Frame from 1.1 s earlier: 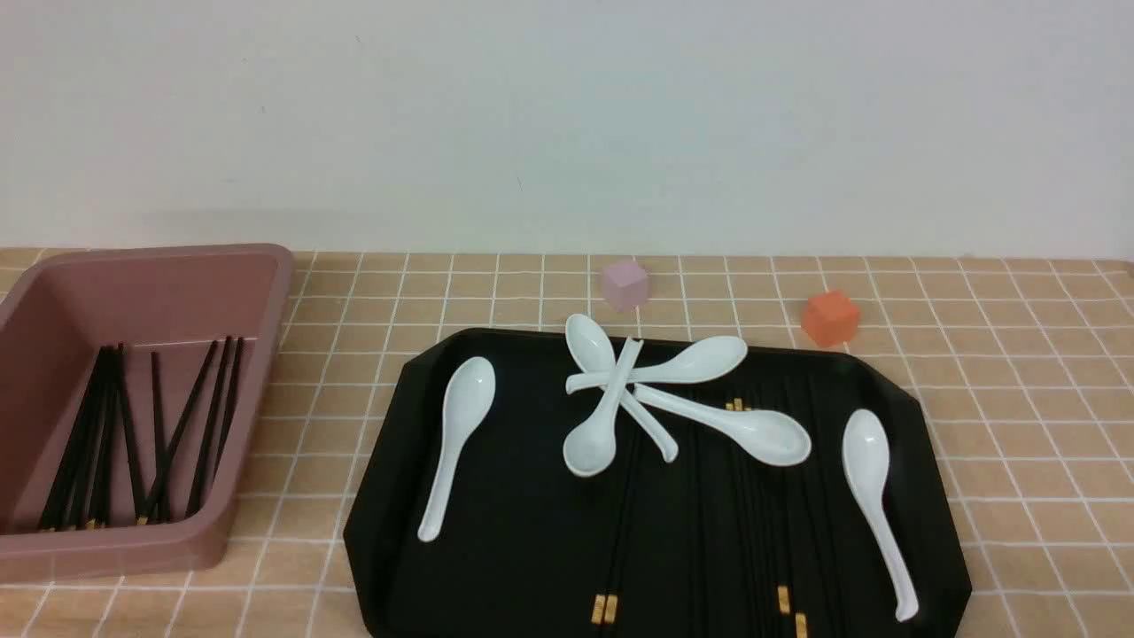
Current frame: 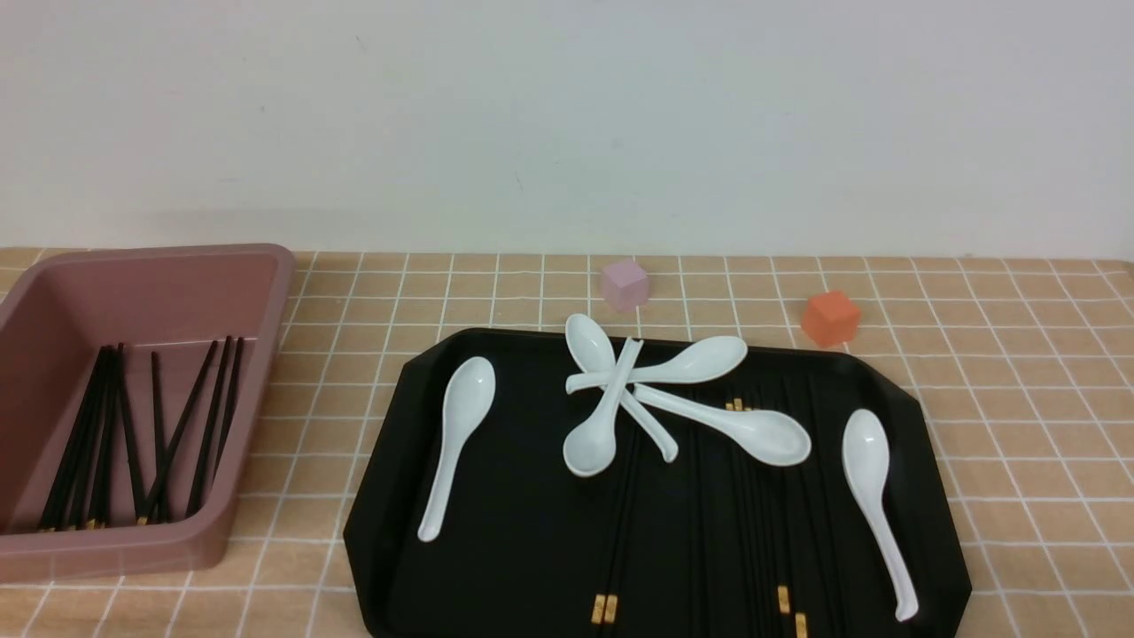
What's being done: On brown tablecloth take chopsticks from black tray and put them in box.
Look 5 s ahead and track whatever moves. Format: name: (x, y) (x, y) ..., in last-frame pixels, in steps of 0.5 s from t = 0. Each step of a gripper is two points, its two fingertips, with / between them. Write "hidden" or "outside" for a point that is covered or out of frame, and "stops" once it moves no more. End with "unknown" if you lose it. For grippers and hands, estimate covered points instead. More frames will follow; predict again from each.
black chopstick with gold band: (617, 503) (617, 503) (617, 503) (617, 503) (617, 503) (617, 503) (617, 503) (614, 503) (594, 501) (566, 500) (500, 460)
black chopstick with gold band: (627, 503) (627, 503) (627, 503) (627, 503) (627, 503) (627, 503) (627, 503) (624, 503) (603, 501) (575, 500) (510, 459)
white soup spoon: (602, 416) (602, 416) (602, 416) (602, 416) (602, 416) (602, 416) (601, 416) (591, 412) (543, 414) (459, 426) (459, 427)
white soup spoon: (617, 381) (617, 381) (617, 381) (617, 381) (617, 381) (617, 381) (617, 381) (616, 381) (578, 382) (510, 376) hidden
white soup spoon: (664, 367) (664, 367) (664, 367) (664, 367) (664, 367) hidden hidden hidden hidden hidden (643, 358)
white soup spoon: (734, 424) (734, 424) (734, 424) (734, 424) (734, 424) (734, 424) (734, 424) (732, 424) (726, 425) hidden (677, 370)
robot's right gripper: outside outside outside outside (746, 573)/(755, 573) (573, 573)/(618, 564) (571, 575)/(626, 567) (573, 585)/(627, 584) (569, 608)/(590, 608) (564, 605)/(587, 604) (508, 585)/(533, 583)

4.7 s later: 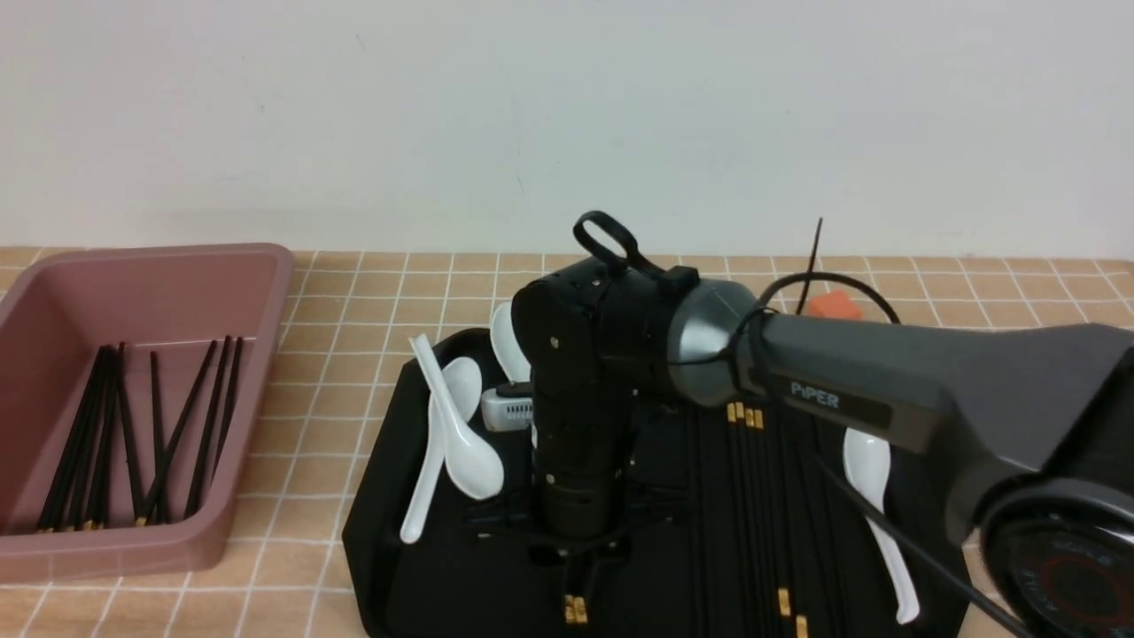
black chopstick with gold band: (560, 500) (461, 434) (151, 255) (134, 347) (117, 440) (131, 434) stops
black chopstick with gold band: (569, 500) (471, 432) (161, 257) (162, 346) (163, 434) stops
robot's right gripper: (557, 599)/(580, 597) (472, 554)/(498, 551) (150, 374)/(179, 376) (99, 385)/(124, 390) (86, 465)/(160, 457) (311, 97)/(312, 97) (850, 252)/(850, 251) (912, 478)/(914, 476) (900, 581)/(903, 577) (1079, 633)/(1087, 629) outside

